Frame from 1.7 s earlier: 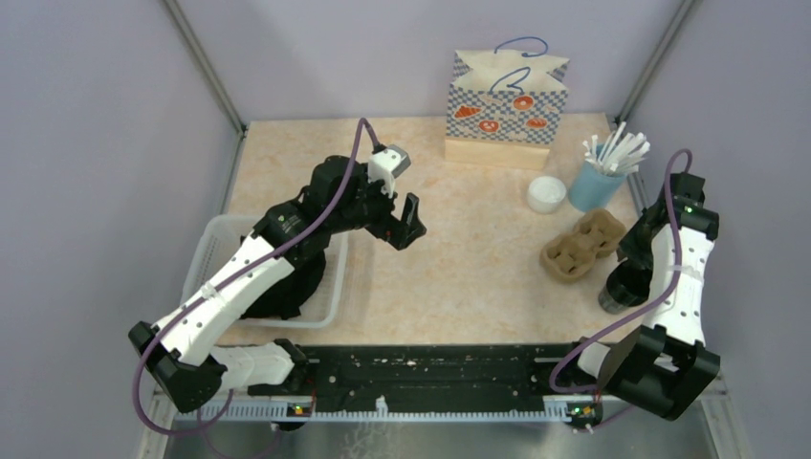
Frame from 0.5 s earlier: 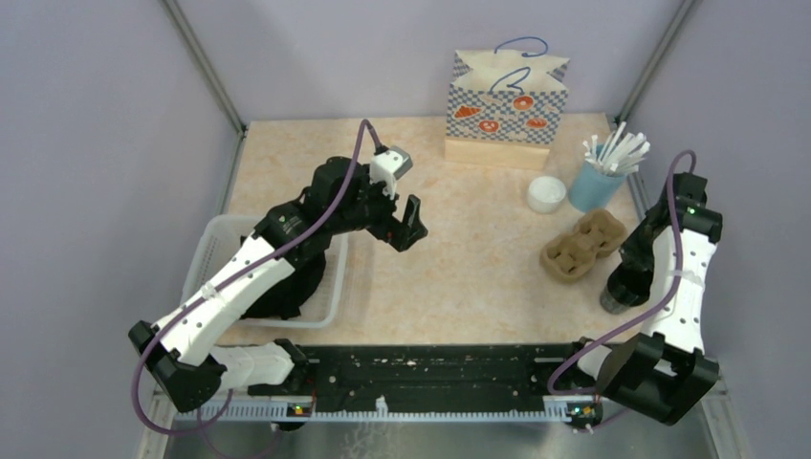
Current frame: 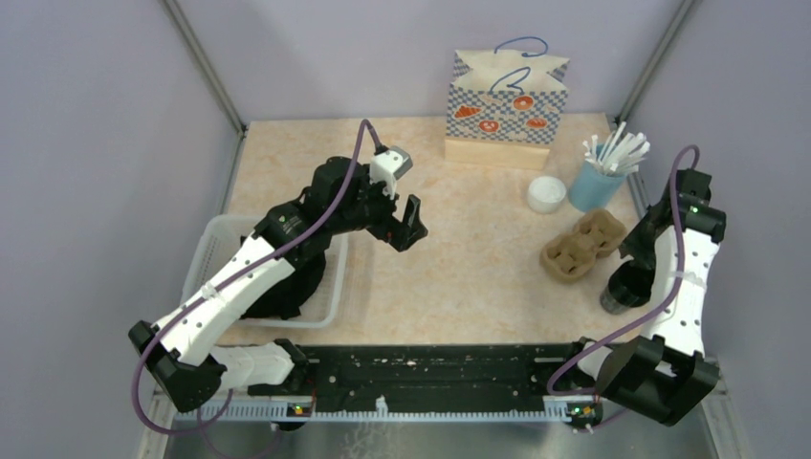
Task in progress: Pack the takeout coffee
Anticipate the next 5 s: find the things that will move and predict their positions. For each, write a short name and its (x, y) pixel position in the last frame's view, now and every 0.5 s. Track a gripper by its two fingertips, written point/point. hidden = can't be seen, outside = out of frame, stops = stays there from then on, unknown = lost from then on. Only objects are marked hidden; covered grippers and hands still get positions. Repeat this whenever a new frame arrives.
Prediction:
dark translucent coffee cup: (630, 285) (630, 285) (629, 285) (630, 284) (632, 282) (638, 278) (649, 271) (649, 256) (601, 238) (500, 220) (485, 221)
robot's left gripper: (398, 209)/(426, 231) (398, 209)/(426, 231) (398, 209)/(426, 231) (398, 209)/(426, 231) (399, 210)/(427, 232) (401, 211)/(429, 233) (403, 211)/(432, 234) (406, 211)/(434, 234) (407, 198)/(437, 222) (402, 199)/(435, 217) (395, 206)/(429, 220)
robot's right gripper: (626, 258)/(632, 262) (619, 265)/(623, 268) (621, 266)/(622, 267) (625, 267)/(625, 268) (628, 262)/(628, 262) (642, 256)/(642, 256) (652, 250)/(652, 250) (656, 235)/(656, 236) (591, 220)/(591, 220) (487, 208)/(488, 208) (469, 214)/(470, 214)

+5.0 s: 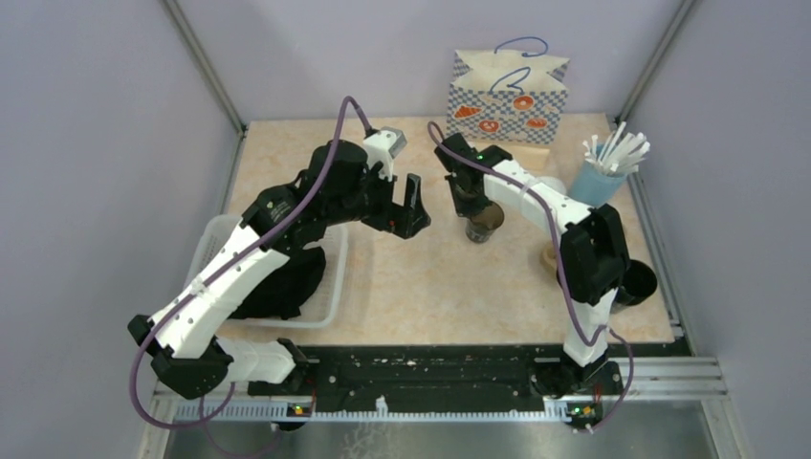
robot's left gripper: (395, 206)/(429, 220) (393, 205)/(428, 219) (402, 197)/(436, 214) (408, 204)/(440, 232) (402, 203)/(434, 231) stops
robot's right gripper: (469, 215)/(469, 215) (454, 197)/(479, 191) (537, 184)/(567, 193) (550, 188)/(563, 195) (555, 197)/(565, 202) (558, 199)/(565, 203) stops

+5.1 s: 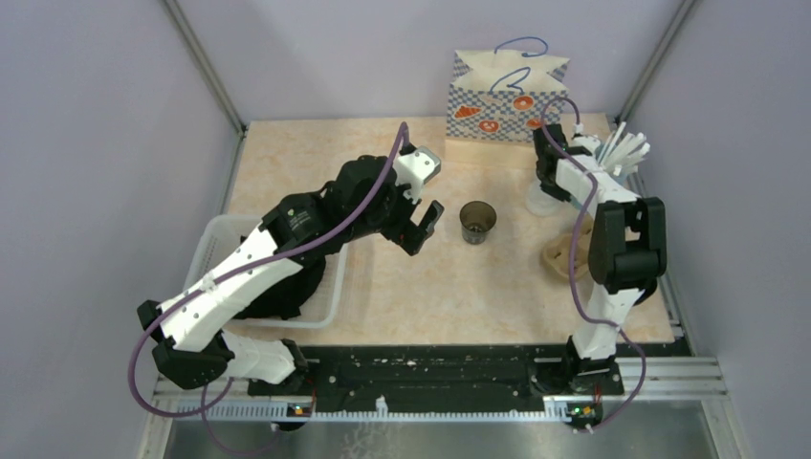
white plastic cup lid: (544, 197) (539, 183) (513, 195) (464, 245) (454, 253) (452, 254) (450, 255) (450, 255) (438, 237) (425, 207) (436, 195)
robot's left gripper: (400, 202)/(432, 230) (406, 200)/(438, 228) (426, 199)/(459, 222) (468, 220)/(495, 234) (478, 259)/(493, 278) (462, 258)/(474, 271) (464, 263)/(470, 269) (465, 271)/(469, 276) (465, 270)/(465, 270) (433, 190)/(433, 190) (431, 179)/(431, 179)
robot's right gripper: (564, 197)/(565, 197) (568, 177)/(569, 178) (550, 178)/(551, 178) (487, 236)/(487, 236) (469, 252)/(469, 252) (469, 255)/(470, 255) (469, 257)/(470, 258) (468, 256)/(468, 256) (470, 245)/(477, 248) (488, 211)/(509, 211) (434, 209)/(460, 206)

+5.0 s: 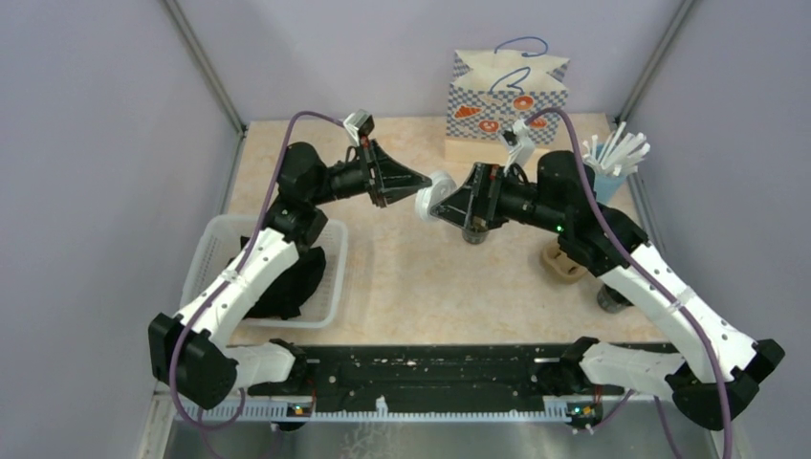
white plastic cup lid: (436, 195) (434, 196) (433, 198) (433, 199) (432, 199) (431, 198) (430, 198) (478, 209) (478, 207) (479, 213) (479, 215)
robot's left gripper: (431, 180)/(431, 180) (431, 179)/(431, 179) (431, 180)/(431, 180) (430, 183)/(430, 183) (430, 182)/(430, 182) (428, 182)/(428, 182) (424, 188)/(423, 175) (391, 205)/(404, 184) (403, 227)/(423, 210) stops
robot's right gripper: (432, 208)/(458, 205) (430, 195)/(458, 198) (429, 192)/(454, 195) (426, 194)/(452, 197) (429, 194)/(455, 198) (424, 195)/(448, 198) (424, 195)/(447, 199) (471, 200)/(503, 202) (463, 202)/(494, 196) (464, 212)/(494, 205) (465, 212)/(495, 205)

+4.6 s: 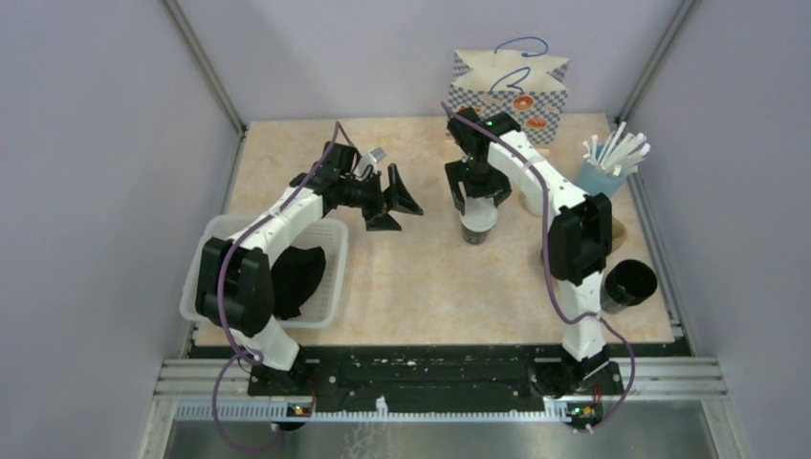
robot's left gripper: (402, 227)/(422, 212) (403, 227)/(423, 213) (404, 228)/(424, 213) (408, 228)/(428, 214) (443, 226)/(461, 214) (453, 221)/(469, 209) (454, 224)/(471, 213) (455, 220)/(472, 208) (457, 222)/(471, 213) stops
robot's right gripper: (465, 213)/(495, 206) (464, 214)/(495, 207) (464, 212)/(495, 204) (461, 202)/(495, 199) (490, 208)/(509, 222) (490, 209)/(504, 221) (488, 214)/(499, 225) (497, 207)/(508, 222) (502, 214)/(510, 225) (499, 220)/(504, 228) (500, 221)/(505, 228)

